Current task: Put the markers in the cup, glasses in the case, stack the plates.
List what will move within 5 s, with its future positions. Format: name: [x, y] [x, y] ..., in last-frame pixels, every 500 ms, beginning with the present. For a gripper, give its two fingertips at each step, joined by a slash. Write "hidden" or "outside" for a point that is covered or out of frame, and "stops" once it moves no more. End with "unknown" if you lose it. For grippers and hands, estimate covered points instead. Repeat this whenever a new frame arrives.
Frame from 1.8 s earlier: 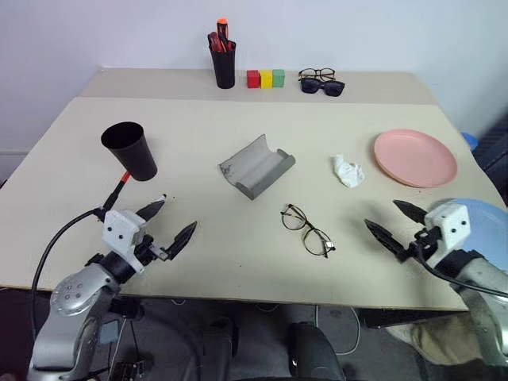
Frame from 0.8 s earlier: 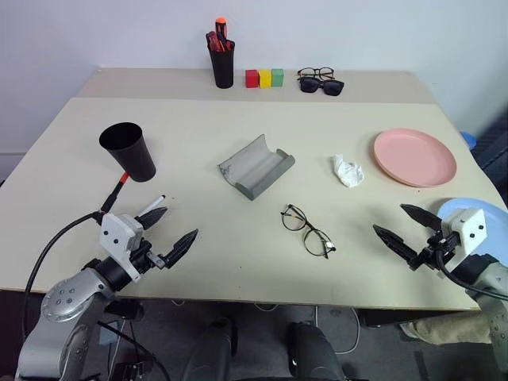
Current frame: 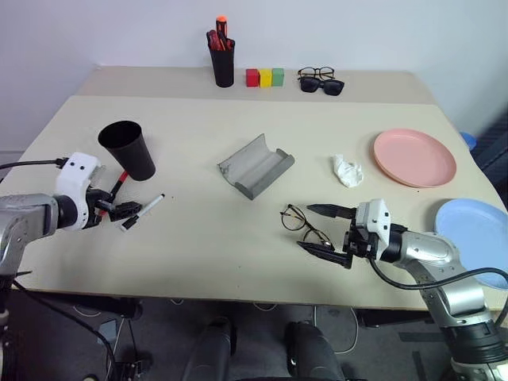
white marker with black cap: [143, 212] [148, 213] [153, 213] [149, 160] [140, 81] hidden hidden hidden hidden hidden hidden
red and black marker: [113, 195] [110, 196] [106, 196] [105, 196] [106, 195] [106, 195] [105, 196] [104, 196] [103, 196] [110, 196] [119, 196]
black plastic cup: [129, 149] [125, 150] [122, 150] [121, 150] [122, 150] [124, 149] [122, 150] [121, 150] [121, 150] [117, 152] [116, 153]
blue plate: [485, 242] [480, 239] [476, 237] [474, 235] [475, 236] [475, 236] [473, 235] stops
crumpled white tissue: [348, 172] [344, 171] [341, 170] [339, 169] stops
left gripper: [136, 204]/[142, 206] [149, 202]/[154, 205] [162, 200]/[166, 203] [157, 149]/[162, 153] [121, 78]/[127, 82] [99, 103]/[107, 106] [95, 135]/[101, 139] [90, 167]/[96, 171] [101, 182]/[106, 186] [112, 181]/[117, 185] [108, 178]/[112, 183]
right gripper: [297, 242]/[306, 206] [295, 238]/[306, 203] [293, 234]/[305, 200] [289, 225]/[302, 192] [283, 216]/[296, 182] [280, 215]/[292, 180] [276, 216]/[288, 182] [272, 217]/[284, 183] [272, 217]/[283, 184] [275, 215]/[287, 183] [276, 214]/[288, 181]

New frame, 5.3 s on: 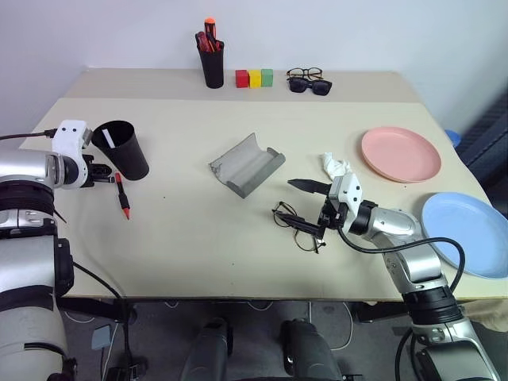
white marker with black cap: [118, 151] [129, 152] [132, 152] [132, 152] [133, 152] [131, 152] hidden hidden hidden hidden [130, 149]
red and black marker: [122, 195] [121, 196] [123, 195] [123, 195] [123, 195] [119, 200] [148, 172] [134, 116] [104, 102] [114, 144] [118, 144]
left gripper: [107, 167]/[112, 171] [113, 181]/[118, 185] [112, 184]/[118, 188] [118, 185]/[124, 191] [123, 186]/[129, 190] [118, 193]/[123, 196] [146, 169]/[152, 171] [133, 117]/[139, 118] [106, 96]/[123, 96] [148, 125]/[183, 127] [246, 155]/[264, 164]
right gripper: [275, 213]/[287, 181] [279, 217]/[291, 187] [278, 218]/[290, 187] [276, 217]/[288, 185] [278, 218]/[289, 187] [278, 218]/[290, 186] [276, 213]/[290, 182] [274, 209]/[289, 178] [275, 206]/[292, 176] [284, 205]/[302, 176] [310, 207]/[333, 181]

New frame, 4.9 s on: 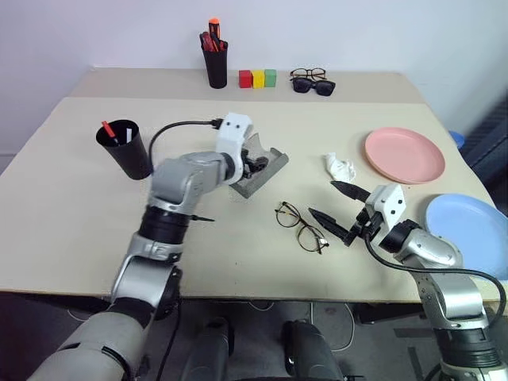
grey glasses case: [251, 166] [248, 166] [240, 189] [245, 205] [247, 221] [253, 209] [259, 197] [264, 192] stops
round thin-framed glasses: [302, 228] [302, 228] [302, 228] [305, 231] [309, 234] [320, 236] [331, 239] stops
left gripper: [246, 152]/[268, 161] [245, 171]/[249, 175] [242, 206]/[246, 211] [239, 221]/[242, 228] [235, 237]/[237, 246] [244, 224]/[247, 233] [252, 211]/[256, 220] [259, 206]/[262, 214] [261, 206]/[265, 214] [257, 204]/[261, 216] [243, 201]/[248, 224]
right gripper: [308, 208]/[330, 182] [317, 206]/[342, 180] [316, 206]/[342, 181] [320, 212]/[346, 187] [324, 217]/[349, 192] [327, 216]/[353, 191] [330, 215]/[357, 190] [335, 217]/[362, 191] [353, 233]/[380, 208] [359, 245]/[383, 218] [344, 247]/[364, 220]

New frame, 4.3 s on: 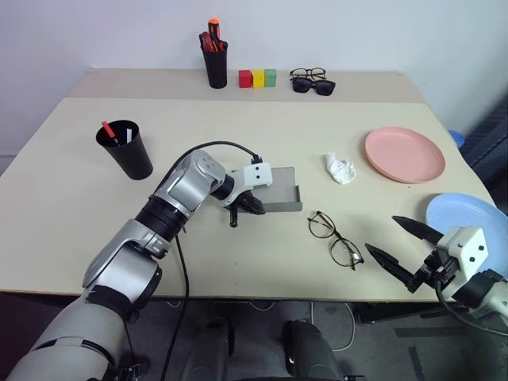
white marker with black cap: [130, 149] [130, 149] [130, 149] [130, 149] [130, 149] [130, 149] [130, 149] [130, 149] [130, 149] [133, 148] [120, 153]
red and black marker: [118, 144] [118, 144] [118, 144] [118, 144] [118, 144] [118, 144] [118, 144] [118, 144] [118, 144] [121, 143] [107, 148]
black plastic cup: [125, 149] [125, 149] [125, 149] [125, 149] [125, 149] [125, 149] [125, 149] [125, 149] [125, 149] [129, 148] [114, 152]
grey glasses case: [266, 190] [266, 190] [266, 190] [266, 190] [266, 190] [266, 190] [266, 190] [266, 190] [266, 190] [268, 190] [256, 187]
round thin-framed glasses: [335, 240] [335, 240] [335, 240] [335, 240] [335, 240] [334, 240] [333, 240] [331, 238] [329, 236] [287, 178] [271, 182]
blue plate: [474, 236] [474, 236] [474, 236] [474, 236] [474, 236] [474, 236] [474, 236] [474, 236] [474, 236] [479, 238] [462, 228]
left gripper: [262, 206]/[266, 213] [249, 202]/[253, 221] [235, 199]/[241, 229] [221, 193]/[229, 231] [218, 195]/[228, 232] [214, 198]/[225, 234] [210, 197]/[223, 233] [209, 197]/[222, 234] [209, 198]/[221, 234] [188, 198]/[206, 233] [189, 202]/[204, 238]
right gripper: [365, 244]/[391, 217] [350, 246]/[372, 219] [335, 248]/[352, 222] [322, 249]/[337, 223] [322, 249]/[335, 224] [324, 253]/[334, 228] [323, 253]/[333, 227] [324, 242]/[328, 230] [322, 236]/[324, 230] [283, 181]/[284, 175] [266, 185]/[268, 179]

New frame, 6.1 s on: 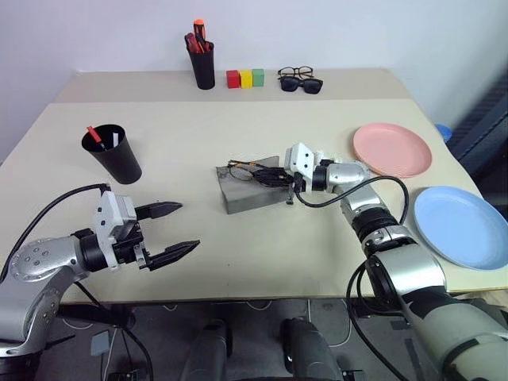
grey glasses case: [252, 186] [254, 186] [250, 187] [251, 187] [252, 187] [251, 187] [254, 187] [258, 186] [261, 190] [266, 202] [269, 210]
round thin-framed glasses: [256, 174] [260, 188] [256, 190] [257, 190] [256, 193] [256, 194] [259, 194] [263, 193] [264, 193] hidden hidden
left gripper: [183, 205]/[200, 241] [175, 187]/[196, 221] [183, 163]/[205, 190] [174, 168]/[196, 195] [158, 176]/[184, 202] [164, 175]/[189, 201] [178, 136]/[197, 154] [211, 134]/[220, 143] [250, 160]/[253, 167] [277, 177]/[277, 192] [293, 193]/[294, 224]
right gripper: [252, 177]/[253, 172] [263, 195]/[265, 167] [287, 197]/[294, 166] [276, 207]/[280, 179] [271, 214]/[273, 186] [271, 215]/[275, 187] [315, 214]/[330, 187] [345, 222]/[367, 194] [363, 229]/[389, 203] [387, 230]/[418, 213] [406, 231]/[433, 220]

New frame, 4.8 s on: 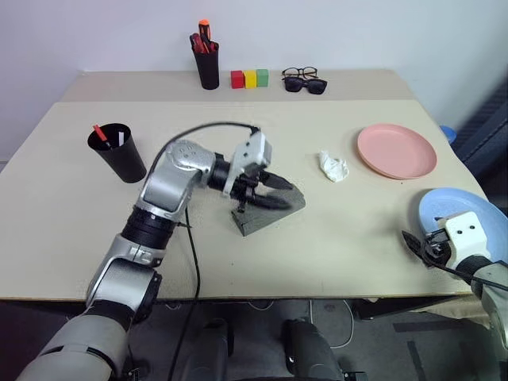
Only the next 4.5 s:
white marker with black cap: [124, 152] [124, 152] [122, 153] [121, 153] [119, 154] [110, 158] stops
red and black marker: [111, 148] [111, 148] [109, 148] [108, 148] [105, 149] [96, 153] stops
black plastic cup: [118, 152] [118, 152] [116, 152] [115, 152] [113, 154] [104, 158] stops
grey glasses case: [269, 210] [269, 210] [268, 210] [268, 210] [266, 210] [259, 210] stops
blue plate: [467, 229] [467, 226] [472, 158] [436, 143] [396, 145] [385, 144] stops
crumpled white tissue: [333, 167] [333, 167] [333, 166] [333, 166] [331, 166] [323, 164] [323, 164] [331, 156] [348, 150] [362, 146]
left gripper: [293, 187]/[291, 206] [297, 188]/[298, 224] [292, 181]/[297, 217] [278, 178]/[288, 212] [262, 178]/[277, 210] [248, 182]/[263, 212] [246, 175]/[263, 207] [248, 174]/[267, 204] [246, 160]/[270, 187] [237, 152]/[264, 175]
right gripper: [402, 231]/[435, 218] [416, 227]/[428, 223] [425, 168]/[433, 164] [397, 152]/[404, 148] [357, 153]/[368, 146] [317, 163]/[343, 147] [311, 171]/[333, 159] [327, 160]/[334, 156] [350, 142]/[365, 135] [364, 125]/[392, 113]

